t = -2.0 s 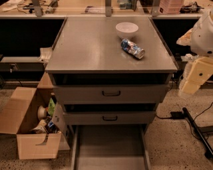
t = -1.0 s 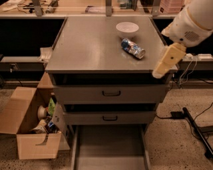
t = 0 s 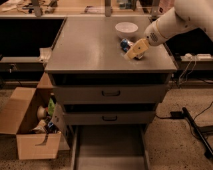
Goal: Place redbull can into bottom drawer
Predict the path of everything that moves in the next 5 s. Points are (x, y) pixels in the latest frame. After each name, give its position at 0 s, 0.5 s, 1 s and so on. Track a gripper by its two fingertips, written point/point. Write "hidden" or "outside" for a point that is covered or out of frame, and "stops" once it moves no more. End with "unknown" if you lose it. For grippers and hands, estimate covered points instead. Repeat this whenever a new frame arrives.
blue and silver Red Bull can: (133, 49) (133, 49) (133, 49) (133, 49) (133, 49) (131, 48) (129, 42) (125, 38) (124, 37) (127, 51) (129, 64)
white gripper with cream fingers: (127, 58)/(145, 34) (126, 58)/(145, 34) (123, 57)/(142, 35) (120, 57)/(137, 37) (121, 58)/(136, 39) (124, 52)/(132, 43) (124, 45)/(130, 37) (120, 42)/(127, 33) (120, 41)/(127, 32) (123, 56)/(128, 44) (127, 71)/(129, 56)

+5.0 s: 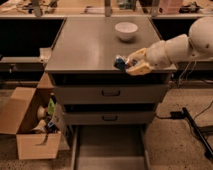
blue and silver Red Bull can: (129, 64) (131, 84) (133, 89) (141, 104) (148, 120) (147, 121) (142, 129) (133, 143) (126, 152) (121, 154) (118, 155)
white gripper with cream fingers: (127, 71)/(129, 56) (130, 91)/(130, 76) (131, 95)/(132, 80) (139, 111)/(141, 97) (146, 126)/(148, 113) (145, 128)/(147, 115) (141, 135)/(142, 123) (132, 148)/(133, 137) (125, 157)/(126, 146) (121, 159)/(122, 149) (118, 159)/(120, 150)

